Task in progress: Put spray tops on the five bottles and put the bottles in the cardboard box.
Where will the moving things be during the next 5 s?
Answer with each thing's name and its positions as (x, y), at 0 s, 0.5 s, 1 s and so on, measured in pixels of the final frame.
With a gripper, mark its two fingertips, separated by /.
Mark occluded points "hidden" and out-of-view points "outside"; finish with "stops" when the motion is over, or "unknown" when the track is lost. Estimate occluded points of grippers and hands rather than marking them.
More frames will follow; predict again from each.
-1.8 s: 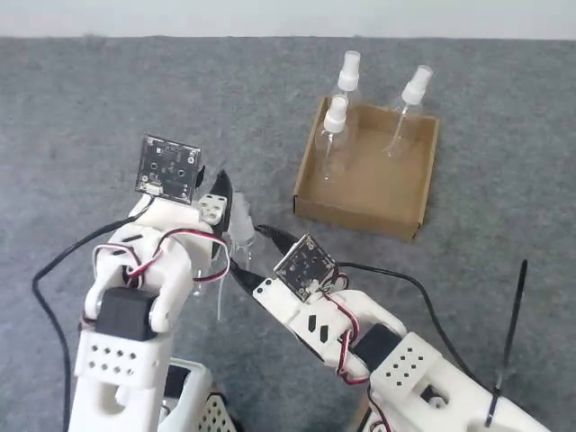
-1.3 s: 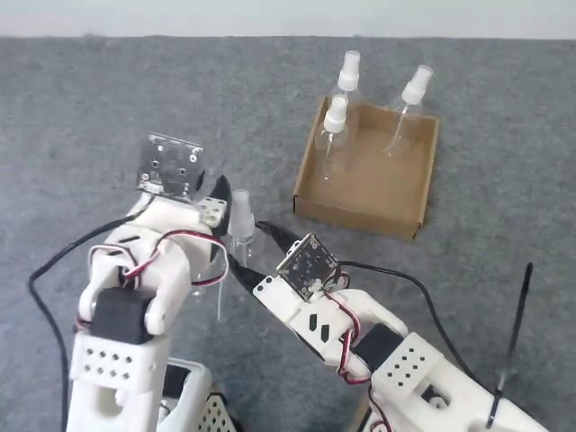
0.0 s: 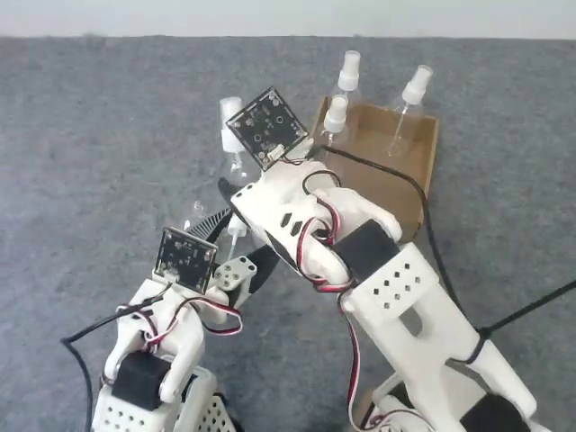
clear bottle with white spray top: (238, 158) (309, 151) (380, 144) (398, 147) (404, 153) (403, 155) (405, 152) (407, 151) hidden (408, 149) (408, 149)
left gripper: (230, 208)/(283, 243) (228, 207)/(267, 228) (225, 205)/(252, 214) (223, 205)/(240, 209) (221, 204)/(229, 206) (220, 203)/(225, 205) (220, 203)/(225, 205) (220, 203)/(225, 205) (220, 203)/(225, 205) (220, 203)/(225, 205) (199, 217)/(221, 223)
right gripper: (220, 179)/(254, 157) (289, 157)/(326, 142) (358, 136)/(398, 127) (378, 130)/(417, 126) (386, 128)/(423, 128) (387, 132)/(424, 132) (384, 133)/(428, 133) (383, 137)/(431, 135) (383, 133)/(433, 132) (374, 142)/(428, 136) (388, 202)/(439, 194)

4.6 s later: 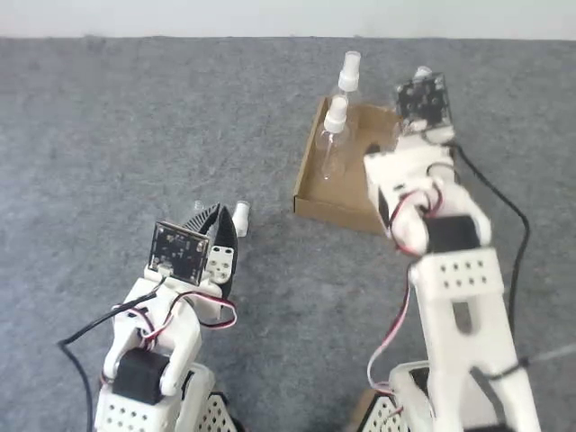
clear plastic bottle: (193, 252) (193, 252) (193, 252) (190, 252) (245, 260) (306, 275) (327, 301) (339, 316) stops
left gripper: (220, 203)/(225, 205) (193, 221)/(220, 227) (167, 238)/(216, 249) (171, 248)/(211, 260) (230, 254)/(262, 271) (293, 269)/(322, 291) (288, 274)/(336, 314) (242, 230)/(294, 256) (191, 214)/(246, 234) (140, 199)/(198, 211) (140, 183)/(198, 192)
right gripper: (372, 145)/(427, 138) (393, 217)/(442, 208) (413, 289)/(458, 279) (417, 306)/(460, 296) (419, 310)/(462, 300) (423, 313)/(464, 303) (426, 313)/(469, 303) (420, 311)/(472, 300) (369, 311)/(423, 304) (319, 312)/(374, 307) (311, 328)/(362, 321)

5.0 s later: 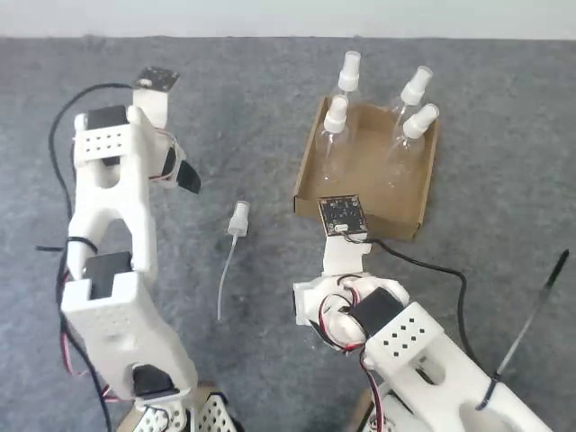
clear plastic bottle: (339, 316) (335, 329) (340, 324) (346, 320) (364, 316) (382, 312) (386, 310) (387, 304) hidden hidden hidden
white spray top with tube: (231, 250) (231, 250) (231, 250) (231, 250) (231, 250) (231, 250) (220, 247) (210, 257) (206, 270) (203, 280) (201, 277)
left gripper: (140, 183)/(198, 192) (138, 173)/(195, 180) (138, 174)/(195, 182) (138, 175)/(195, 185) (171, 190)/(223, 200) (204, 205)/(251, 215) (223, 211)/(244, 219) (220, 224)/(236, 231) (217, 239)/(233, 246) (214, 251)/(231, 259) (211, 251)/(227, 258)
right gripper: (311, 328)/(362, 321) (316, 335)/(355, 332) (322, 324)/(360, 322) (328, 312)/(364, 312) (344, 303)/(382, 302) (361, 294)/(399, 291) (364, 293)/(402, 287) (364, 291)/(399, 280) (358, 292)/(392, 276) (353, 293)/(384, 274) (352, 283)/(383, 264)

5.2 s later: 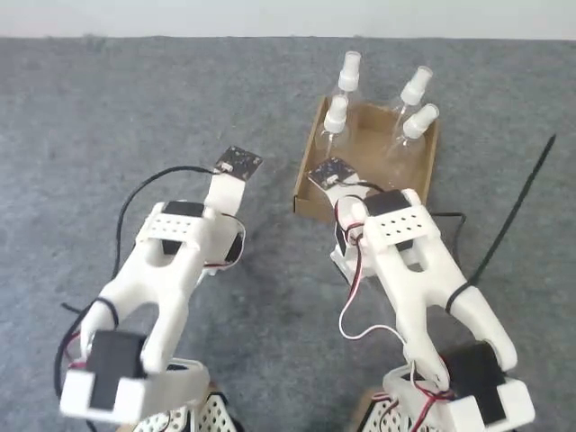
clear plastic bottle: hidden hidden hidden hidden hidden (275, 250) (245, 250) (242, 252) (241, 256) (241, 257) (245, 254)
white spray top with tube: (200, 275) hidden hidden hidden hidden (155, 162) (157, 158) (185, 143) (209, 149) (199, 141) (209, 157)
left gripper: (209, 250)/(225, 257) (205, 252)/(221, 259) (199, 239)/(216, 246) (192, 227)/(210, 232) (174, 184)/(193, 187) (148, 129)/(169, 129) (140, 104)/(167, 103) (164, 86)/(190, 86) (193, 92)/(219, 92) (181, 83)/(207, 83) (190, 102)/(215, 103)
right gripper: (351, 276)/(383, 257) (349, 291)/(381, 272) (334, 280)/(367, 259) (320, 269)/(353, 246) (284, 262)/(314, 235) (249, 252)/(279, 224) (222, 250)/(252, 220) (222, 254)/(249, 222) stops

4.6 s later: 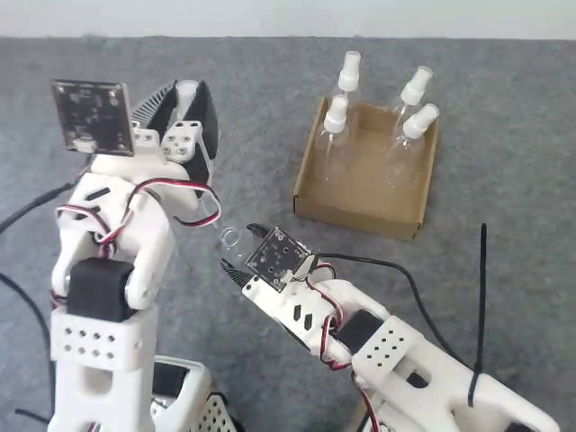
clear plastic bottle: (241, 257) (246, 253) (250, 249) (252, 244) (253, 242) (253, 242) (252, 242) (253, 242) (256, 244) (264, 237) (281, 216)
white spray top with tube: (195, 139) (212, 162) (229, 185) (236, 207) (239, 213) (239, 216) (240, 214) (242, 214) (247, 220) (254, 212) (265, 186)
left gripper: (176, 80)/(203, 80) (194, 108)/(219, 108) (211, 135)/(235, 137) (219, 161)/(242, 163) (189, 144)/(218, 145) (190, 147)/(212, 148) (186, 141)/(210, 143) (188, 146)/(213, 148) (210, 165)/(229, 167) (205, 161)/(230, 164) (151, 137)/(190, 139)
right gripper: (221, 259)/(248, 226) (225, 256)/(252, 223) (228, 254)/(256, 220) (229, 244)/(258, 214) (229, 240)/(260, 212) (229, 239)/(260, 212) (229, 239)/(260, 212) (229, 240)/(260, 212) (231, 241)/(262, 214) (237, 233)/(269, 206) (248, 210)/(284, 184)

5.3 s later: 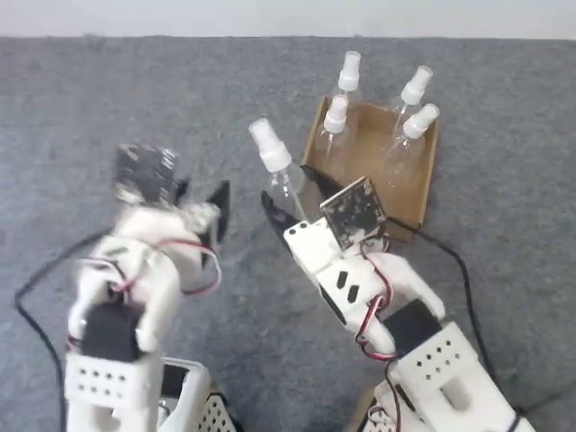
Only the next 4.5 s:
clear plastic bottle: (295, 198) (269, 182) (277, 182) (308, 192) (358, 167) (375, 161) (370, 168) (365, 175) stops
white spray top with tube: (281, 168) (253, 150) (262, 150) (296, 163) (357, 136) (378, 130) (373, 139) (368, 148) stops
left gripper: (188, 178)/(227, 180) (223, 201)/(276, 221) (237, 209)/(297, 238) (238, 209)/(298, 238) (211, 198)/(237, 208) (200, 193)/(211, 196) (200, 192)/(208, 195) stops
right gripper: (263, 192)/(301, 166) (240, 179)/(278, 154) (247, 179)/(288, 154) (275, 187)/(320, 163) (331, 152)/(375, 142) (352, 143)/(394, 138) (349, 151)/(389, 146) (345, 159)/(384, 154) stops

